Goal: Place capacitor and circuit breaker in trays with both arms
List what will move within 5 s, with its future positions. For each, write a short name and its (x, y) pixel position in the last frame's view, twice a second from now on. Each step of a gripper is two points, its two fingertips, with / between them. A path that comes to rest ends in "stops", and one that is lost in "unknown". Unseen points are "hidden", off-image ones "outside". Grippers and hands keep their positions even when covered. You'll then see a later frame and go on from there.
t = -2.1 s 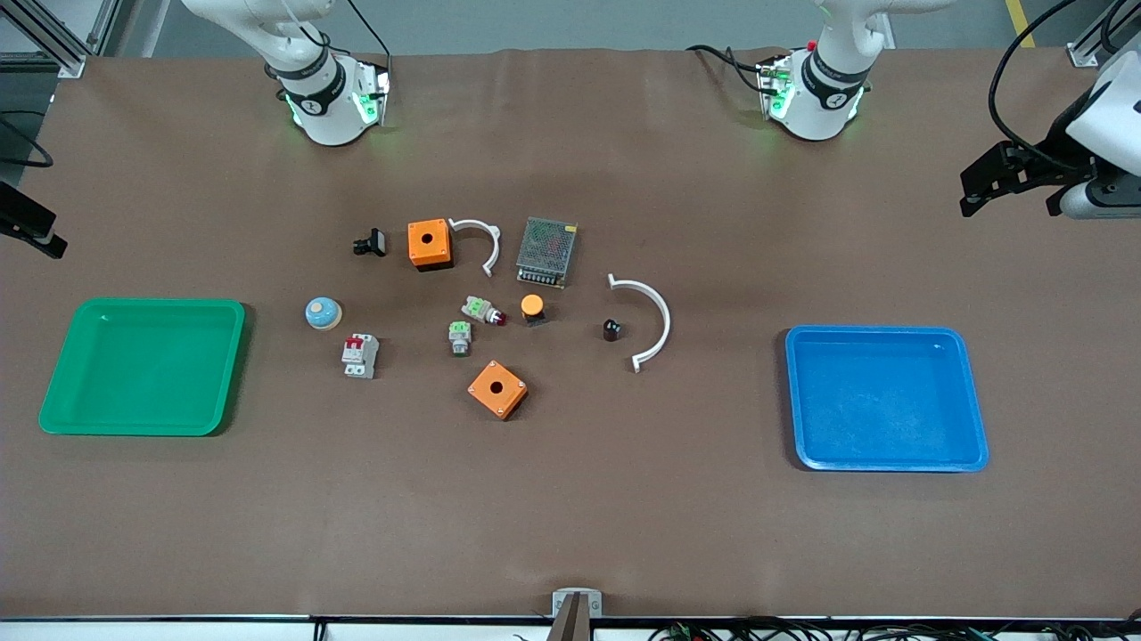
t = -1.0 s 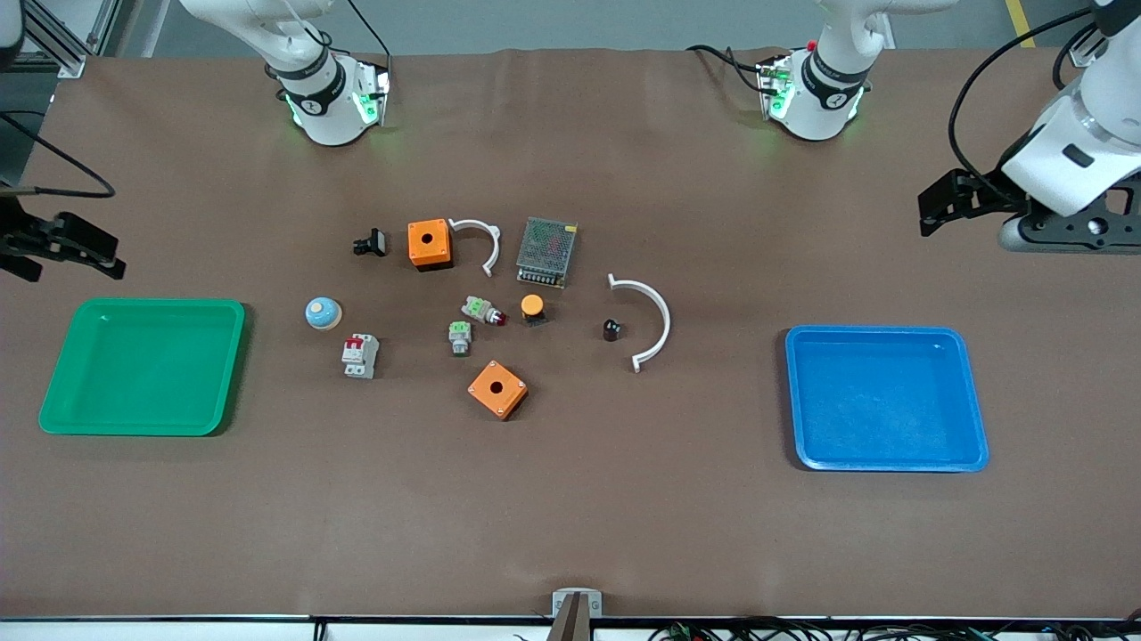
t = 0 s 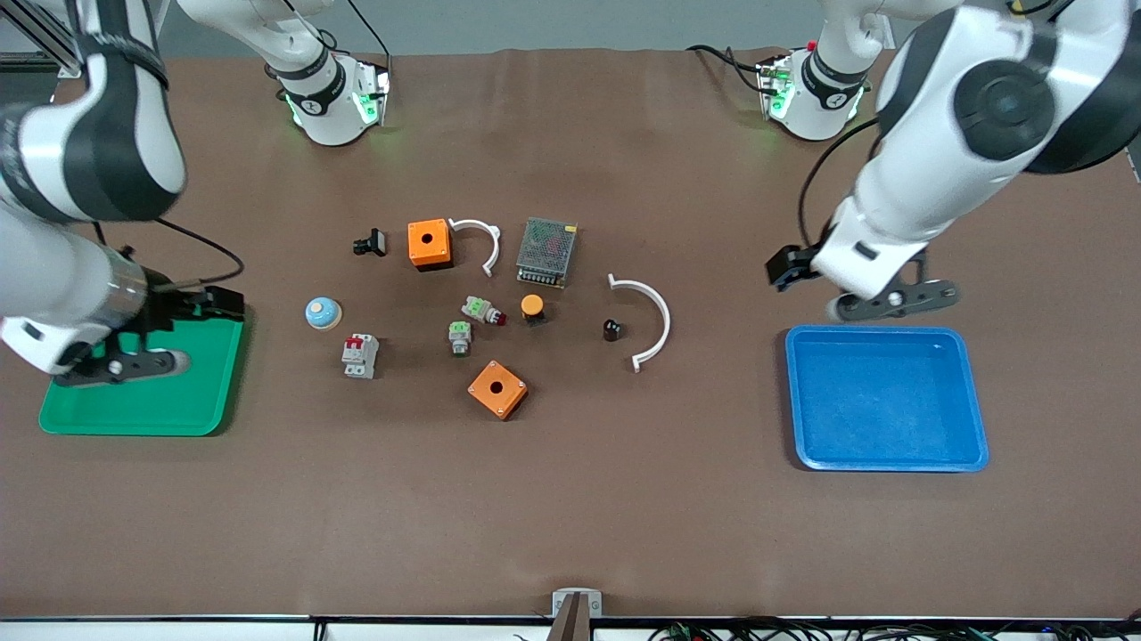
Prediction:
white and red circuit breaker: (360, 356) (360, 356) (360, 356) (360, 356) (360, 356) (359, 356) (357, 356) (314, 352) (249, 351) (179, 352) (150, 354)
robot's left gripper: (782, 285)/(847, 275) (673, 323)/(728, 306) (627, 334)/(670, 315) (605, 333)/(639, 310) (597, 338)/(625, 317) (599, 338)/(622, 321) (599, 337)/(620, 322) (601, 337)/(621, 322) (603, 337)/(616, 327) (613, 352)/(627, 342) (723, 375)/(740, 367)
robot's right gripper: (173, 323)/(238, 314) (206, 338)/(267, 329) (267, 360)/(320, 355) (309, 361)/(358, 358) (319, 364)/(366, 361) (335, 361)/(367, 359) (342, 360)/(362, 359) (307, 356)/(327, 356) (167, 352)/(188, 352) (122, 356)/(142, 357) (132, 361)/(151, 361)

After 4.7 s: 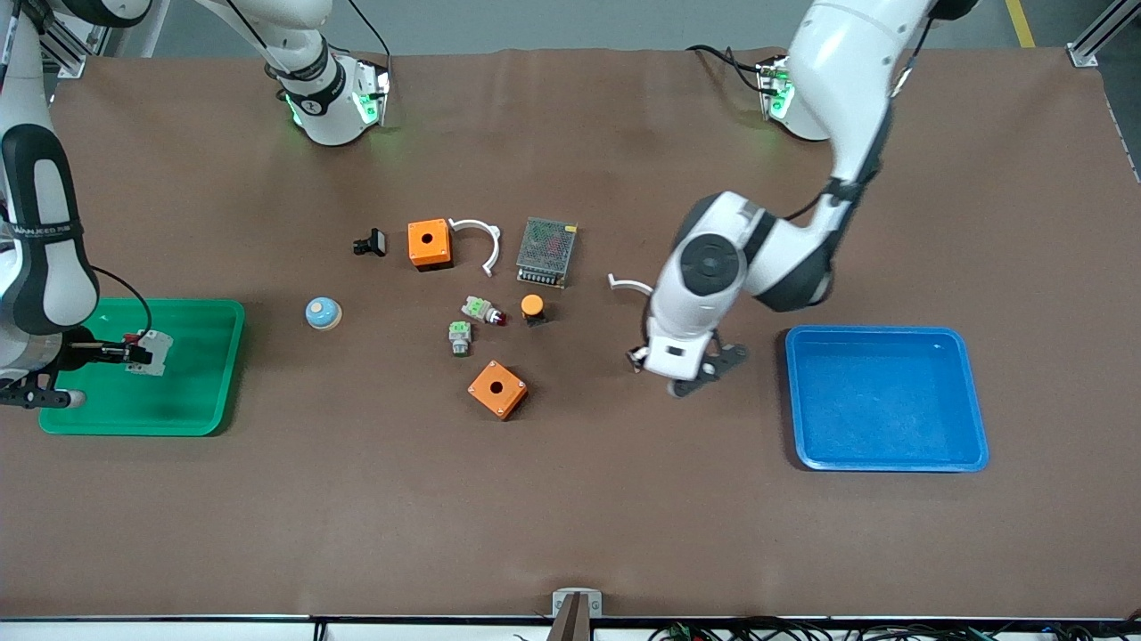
small black capacitor: hidden hidden (851, 393) (886, 397) (921, 402) stops
robot's left gripper: (650, 362)/(666, 352) (772, 386)/(790, 379) (857, 394)/(875, 390) (903, 403)/(922, 401) (920, 405)/(938, 404) (917, 411)/(945, 411) (957, 415)/(1021, 418) (1014, 330)/(1092, 333) (1004, 232)/(1087, 236) (984, 197)/(1063, 201) (974, 209)/(1050, 212)
robot's right gripper: (127, 357)/(147, 358) (133, 361)/(152, 361) (130, 360)/(149, 361) (91, 359)/(134, 360) (53, 320)/(108, 321) (99, 284)/(157, 287) (99, 271)/(161, 271) (63, 262)/(130, 263) (19, 257)/(92, 259) outside/(66, 256) outside/(59, 255)

